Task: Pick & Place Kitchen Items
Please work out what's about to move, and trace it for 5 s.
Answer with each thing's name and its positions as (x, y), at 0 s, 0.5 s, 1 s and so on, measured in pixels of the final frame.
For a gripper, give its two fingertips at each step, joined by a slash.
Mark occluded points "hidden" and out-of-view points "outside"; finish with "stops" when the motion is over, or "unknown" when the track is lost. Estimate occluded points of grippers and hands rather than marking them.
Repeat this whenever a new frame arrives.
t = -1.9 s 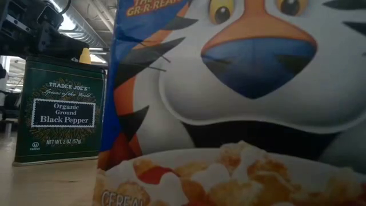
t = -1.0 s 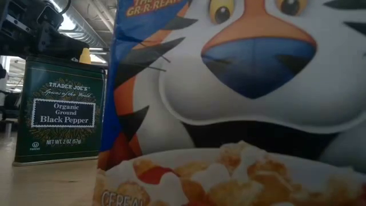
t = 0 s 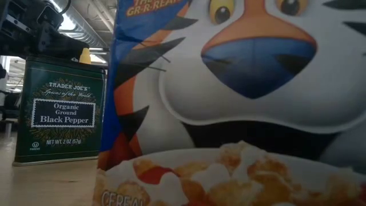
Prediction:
robot's left gripper: (87, 48)/(87, 48) (89, 48)/(88, 48) (89, 48)/(88, 47) (90, 49)/(87, 46) (97, 48)/(85, 35) (98, 42)/(87, 27) (99, 25)/(87, 10) (96, 20)/(81, 5) (100, 23)/(79, 2) (100, 28)/(80, 5) (104, 13)/outside
robot's right gripper: (298, 39)/(298, 39) (298, 37)/(298, 37) (305, 23)/(296, 30) (307, 16)/(296, 26) (300, 16)/(292, 25) (303, 13)/(294, 23) (303, 13)/(294, 23) (307, 11)/(296, 22) (307, 14)/(290, 30) stops

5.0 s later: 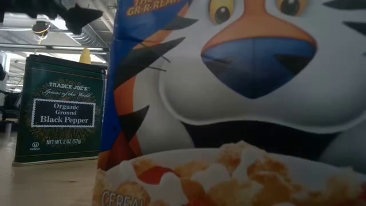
robot's left gripper: (104, 13)/outside (120, 11)/outside outside (89, 17)/outside (63, 48)/(55, 18) (51, 53)/(53, 27) (41, 70)/(44, 54) (41, 87)/(44, 76) (52, 88)/(55, 80) (46, 88)/(49, 80) (38, 108)/(35, 108)
robot's right gripper: (307, 16)/(290, 32) (306, 25)/(290, 37) (307, 23)/(290, 37) stops

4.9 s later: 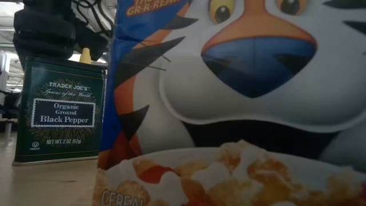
robot's left gripper: (38, 106)/(38, 105) (44, 110)/(41, 109) (44, 111)/(43, 111) (38, 121)/(34, 122) (43, 105)/(38, 106) (71, 49)/(68, 45) (115, 44)/(118, 40) (150, 71)/(154, 68) (154, 89)/(158, 88) (152, 99)/(155, 99) (151, 104)/(153, 104)
robot's right gripper: (309, 23)/(290, 36) (309, 23)/(291, 37) (309, 23)/(291, 36) (309, 23)/(291, 36) (309, 23)/(291, 37) (309, 23)/(291, 37) (309, 23)/(291, 37) (308, 27)/(290, 39) (300, 33)/(288, 42) (300, 37)/(288, 45) (300, 39)/(287, 46)

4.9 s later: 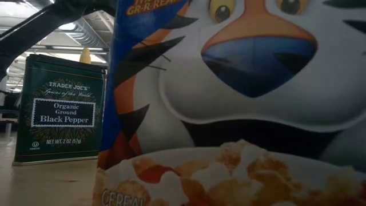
robot's left gripper: (150, 103)/(152, 103) (153, 107)/(153, 107) (151, 108)/(152, 108) (150, 111)/(151, 111) (146, 109)/(147, 109) (146, 109)/(147, 109) (144, 109)/(145, 108) (147, 109)/(148, 109) (147, 109)/(148, 109) (144, 111)/(145, 110) (143, 112)/(144, 112)

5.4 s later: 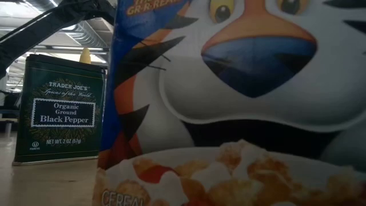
robot's left gripper: (143, 112)/(144, 112) (140, 113)/(141, 114) (140, 113)/(141, 114) (140, 113)/(141, 114) (140, 113)/(141, 114) (140, 113)/(141, 114) (141, 109)/(142, 110) (140, 91)/(143, 91) (145, 51)/(149, 46) (137, 7)/outside (123, 13)/(122, 8)
robot's right gripper: (300, 44)/(287, 48) (299, 44)/(287, 48) (300, 44)/(287, 48) (300, 44)/(287, 48) (300, 43)/(287, 48) (300, 44)/(287, 48) (299, 44)/(287, 48) (302, 31)/(288, 37) outside outside/(293, 12) outside/(294, 18)

